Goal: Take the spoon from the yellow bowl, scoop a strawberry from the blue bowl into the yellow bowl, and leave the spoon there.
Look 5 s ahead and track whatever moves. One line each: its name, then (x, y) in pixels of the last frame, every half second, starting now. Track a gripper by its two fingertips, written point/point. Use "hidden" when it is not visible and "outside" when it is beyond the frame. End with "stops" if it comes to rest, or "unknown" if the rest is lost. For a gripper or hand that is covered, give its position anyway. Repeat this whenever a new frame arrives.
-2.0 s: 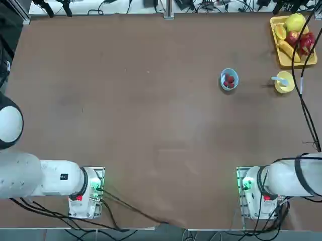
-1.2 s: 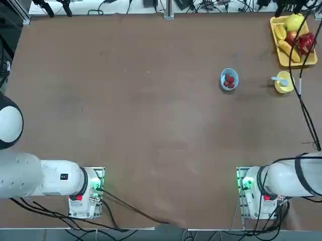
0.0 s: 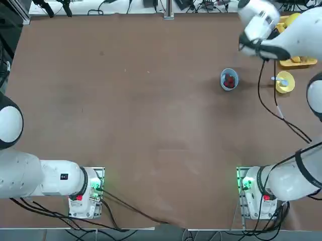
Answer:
right gripper: (264, 58)/(279, 55) (264, 73)/(277, 69) (267, 79)/(277, 74) (269, 80)/(277, 75) (270, 81)/(277, 75) stops

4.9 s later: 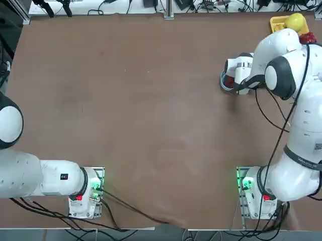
right gripper: (272, 81)/(276, 76) (272, 81)/(276, 76) (273, 81)/(276, 76) (273, 80)/(275, 77) (274, 79)/(275, 77) (274, 79)/(275, 77) (274, 79)/(275, 77) (272, 76)/(273, 74) (270, 70)/(272, 68) (264, 58)/(266, 56) (255, 53)/(257, 52)

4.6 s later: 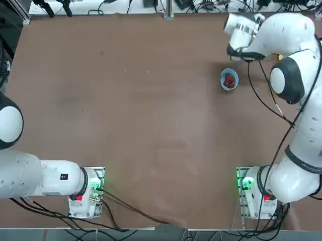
light blue spoon: hidden hidden hidden (237, 57) (229, 64) (226, 68) (224, 71) (224, 72) stops
right gripper: (262, 54)/(264, 53) (253, 53)/(255, 52) (244, 51)/(246, 50) (235, 50)/(237, 49) (227, 57)/(229, 56) (224, 60)/(226, 59) (223, 62)/(225, 62) (222, 64)/(225, 63) (223, 65)/(225, 64) (223, 66)/(226, 65) (223, 67)/(226, 66)

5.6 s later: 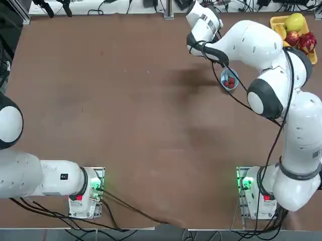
right gripper: (223, 67)/(226, 67) (224, 67)/(226, 67) (225, 67)/(228, 66) (227, 67)/(229, 66) (227, 67)/(230, 66) stops

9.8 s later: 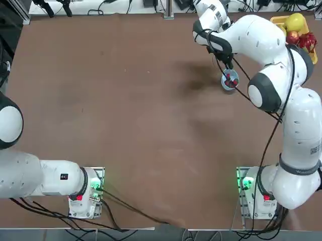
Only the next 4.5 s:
right gripper: (230, 69)/(233, 69) (230, 71)/(233, 70) (231, 71)/(233, 70) (231, 72)/(233, 72) (230, 75)/(232, 74) (229, 76)/(231, 75) (228, 77)/(231, 76) (227, 78)/(229, 77) (226, 77)/(228, 76) (225, 76)/(227, 75)

